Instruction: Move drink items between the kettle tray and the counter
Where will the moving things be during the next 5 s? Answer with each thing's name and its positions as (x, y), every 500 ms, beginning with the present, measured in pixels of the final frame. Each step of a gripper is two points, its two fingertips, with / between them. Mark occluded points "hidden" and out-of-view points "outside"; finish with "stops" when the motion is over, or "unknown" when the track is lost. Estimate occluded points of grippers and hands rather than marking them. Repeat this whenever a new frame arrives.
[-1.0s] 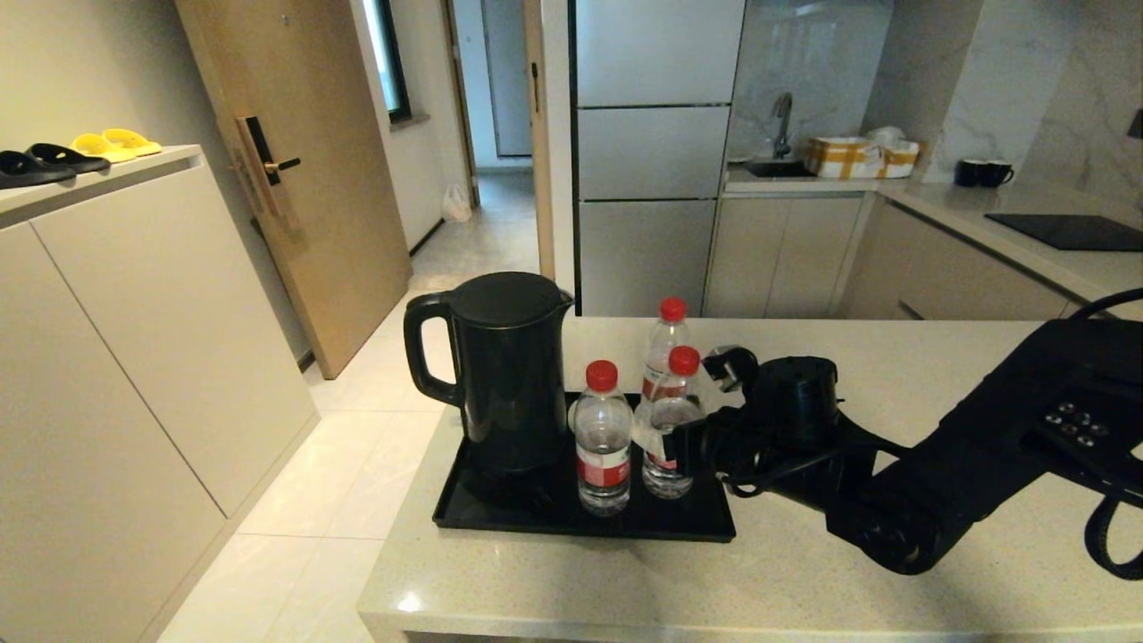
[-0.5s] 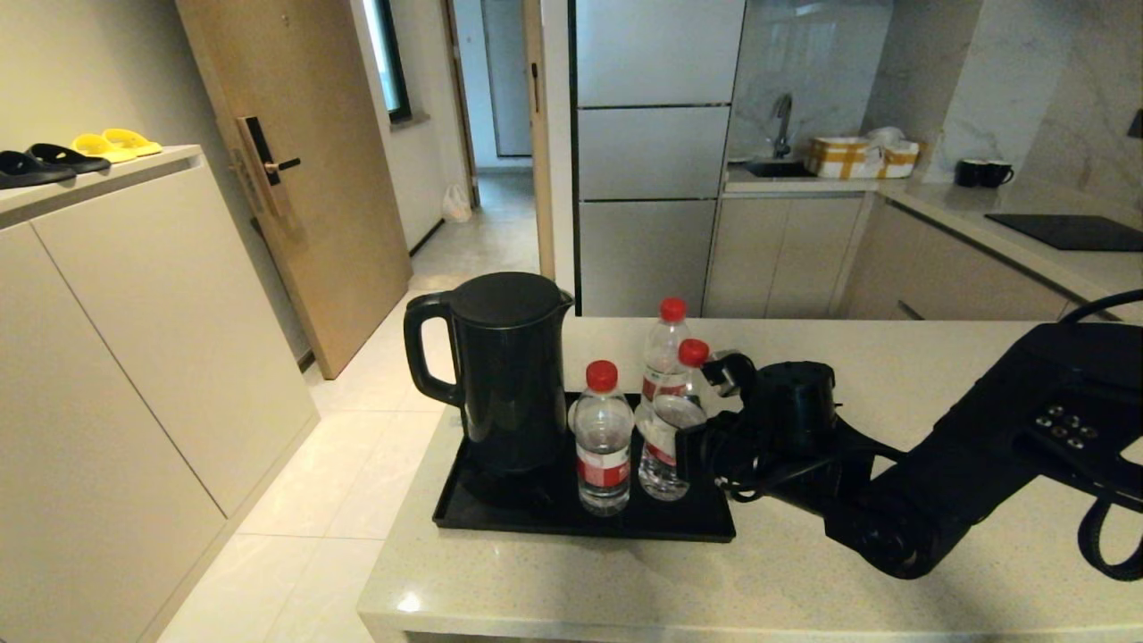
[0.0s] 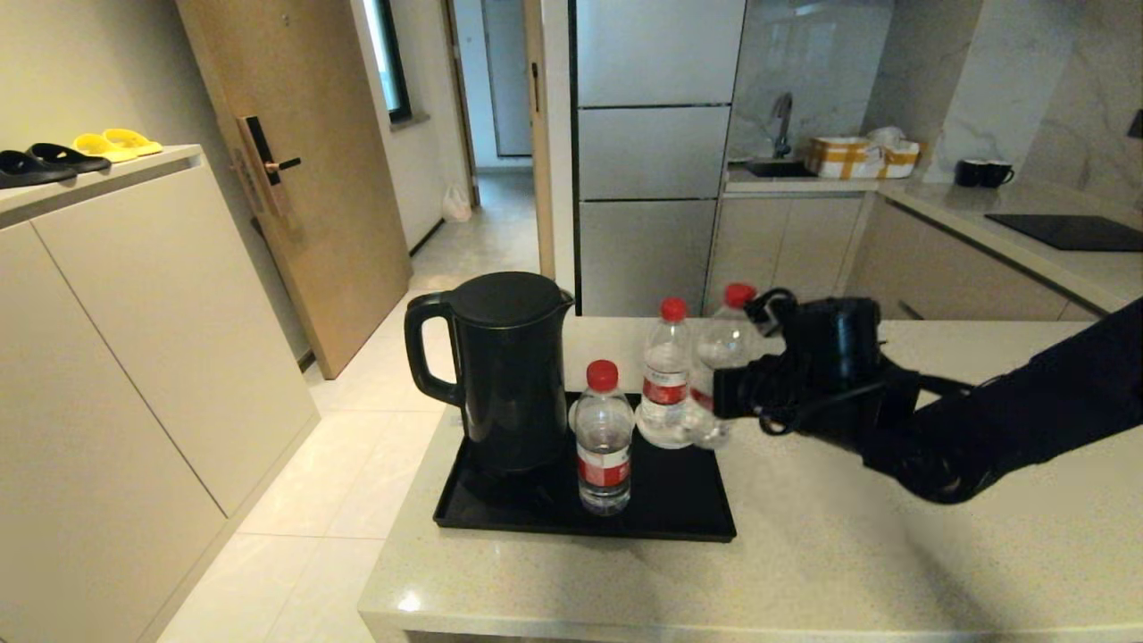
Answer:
clear water bottle with red cap: (720, 372) (825, 330) (823, 344) stops
robot's right gripper: (694, 377)/(726, 374) (804, 329)/(839, 331) (797, 347)/(838, 351) (786, 351)/(843, 356) (785, 334)/(850, 338) (760, 339)/(804, 339) (715, 383)/(717, 382) (637, 453)/(641, 452) (606, 468)/(651, 449) (584, 455)/(645, 433) (564, 446)/(630, 424)

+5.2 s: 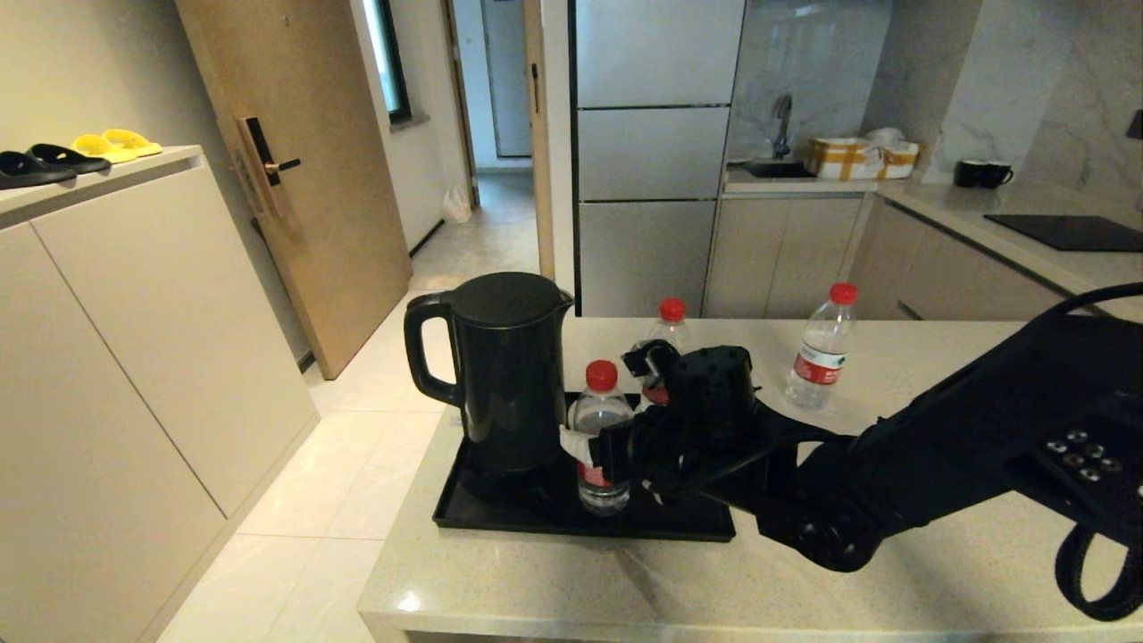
clear water bottle with red cap: (604, 445) (613, 437) (738, 394) (909, 339) (915, 386) (914, 399) stops
robot's right gripper: (560, 443)/(623, 422) (582, 440)/(616, 428) (695, 365)/(733, 362) (883, 323)/(927, 328) (891, 371)/(936, 377) (869, 384)/(938, 393) (885, 364)/(970, 373) (917, 338)/(962, 349) (973, 356)/(975, 356) (1069, 378)/(1070, 377) outside

